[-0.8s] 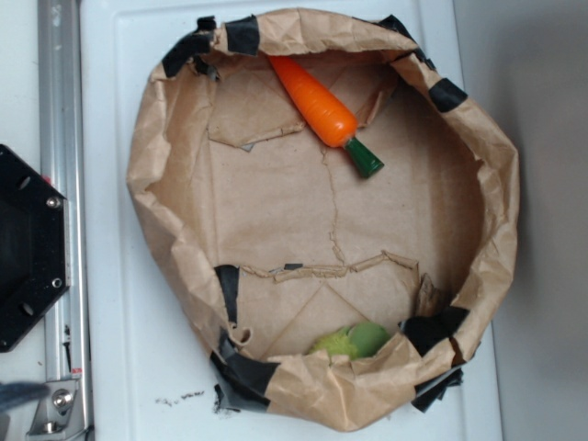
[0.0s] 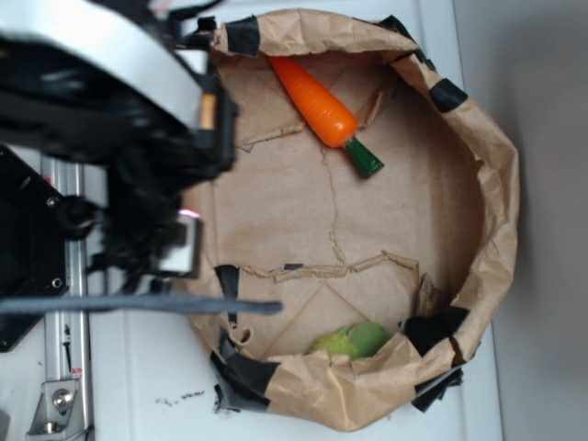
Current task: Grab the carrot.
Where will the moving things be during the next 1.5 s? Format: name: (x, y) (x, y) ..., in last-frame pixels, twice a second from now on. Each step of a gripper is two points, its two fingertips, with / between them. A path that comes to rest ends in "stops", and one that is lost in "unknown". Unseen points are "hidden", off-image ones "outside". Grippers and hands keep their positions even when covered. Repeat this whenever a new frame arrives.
orange toy carrot: (322, 112) (317, 118) (311, 124) (326, 119)
robot's right gripper: (186, 133)/(172, 250) (331, 133)/(305, 220) (357, 120)/(322, 194) (372, 110)/(336, 175)

